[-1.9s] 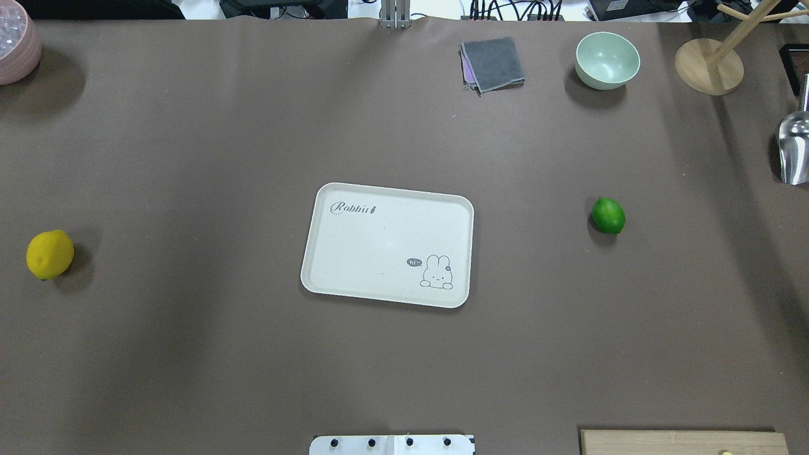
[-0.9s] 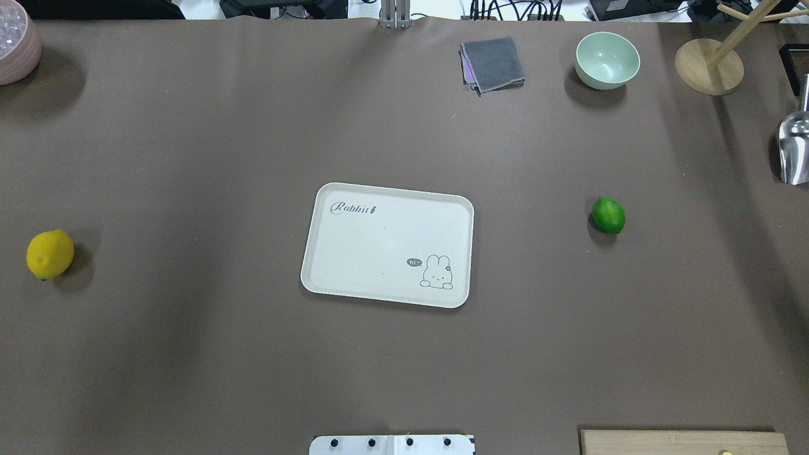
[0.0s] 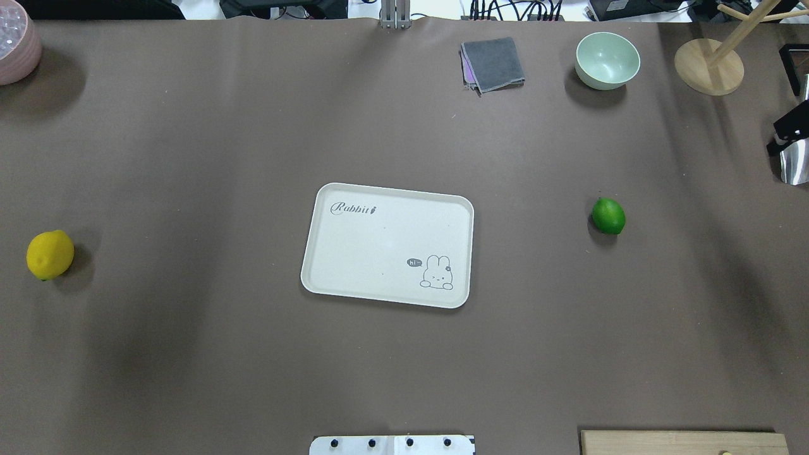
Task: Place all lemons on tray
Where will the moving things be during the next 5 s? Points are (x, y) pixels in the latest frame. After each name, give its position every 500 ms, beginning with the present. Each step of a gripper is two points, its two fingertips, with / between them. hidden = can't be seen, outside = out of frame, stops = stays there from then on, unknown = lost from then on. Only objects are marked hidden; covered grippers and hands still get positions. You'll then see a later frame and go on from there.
yellow lemon: (51, 254) (51, 254) (51, 255) (53, 256) (60, 257) (69, 238) (81, 155) (109, 97) (187, 105) (241, 123) (254, 129)
green lemon (lime): (608, 216) (608, 216) (608, 216) (608, 216) (608, 216) (611, 214) (602, 201) (563, 174) (488, 192) (449, 218) (425, 225)
robot's left gripper: outside outside/(34, 228) (18, 249)/(65, 241) (38, 257)/(77, 252) (46, 258)/(79, 255) (56, 243)/(89, 239) (57, 154)/(96, 153) (92, 99)/(135, 97) (170, 111)/(212, 108) (225, 131)/(265, 124) (237, 137)/(277, 129)
robot's right gripper: (772, 153)/outside (697, 157)/(745, 159) (640, 173)/(684, 171) (602, 189)/(642, 184) (586, 211)/(623, 204) (593, 213)/(621, 208) (598, 203)/(620, 200) (547, 169)/(570, 169) (471, 187)/(497, 189) (434, 214)/(459, 214) (429, 205)/(469, 204)

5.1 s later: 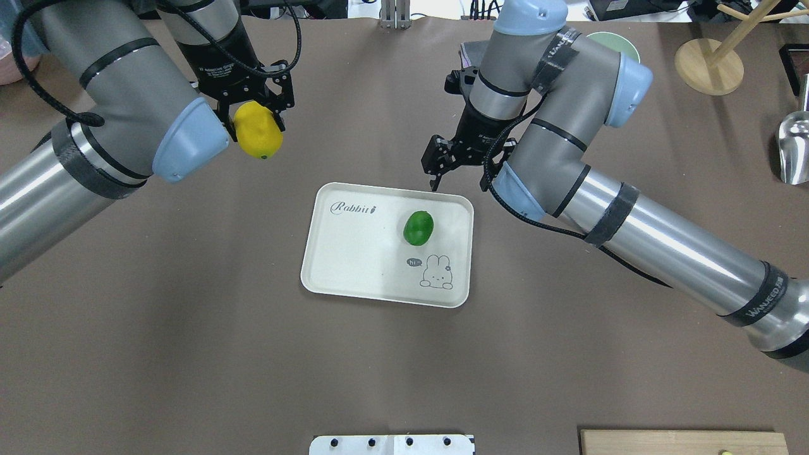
yellow lemon: (258, 130) (293, 160) (335, 210) (357, 244) (369, 249) (360, 246) stops
green lemon (lime): (418, 227) (399, 224) hidden hidden hidden (356, 213) (356, 218) stops
robot's left gripper: (241, 139)/(281, 130) (283, 167)/(321, 156) (326, 221)/(361, 209) (338, 245)/(372, 234) (329, 245)/(377, 230) (264, 211)/(316, 195) (132, 189)/(189, 182) outside/(60, 189) outside outside outside
robot's right gripper: (435, 190)/(480, 190) (509, 162)/(550, 165) (554, 153)/(593, 155) (561, 153)/(600, 155) (569, 147)/(607, 150) (617, 122)/(655, 125) (687, 116)/(729, 119) (751, 151)/(798, 156) (808, 164)/outside outside outside

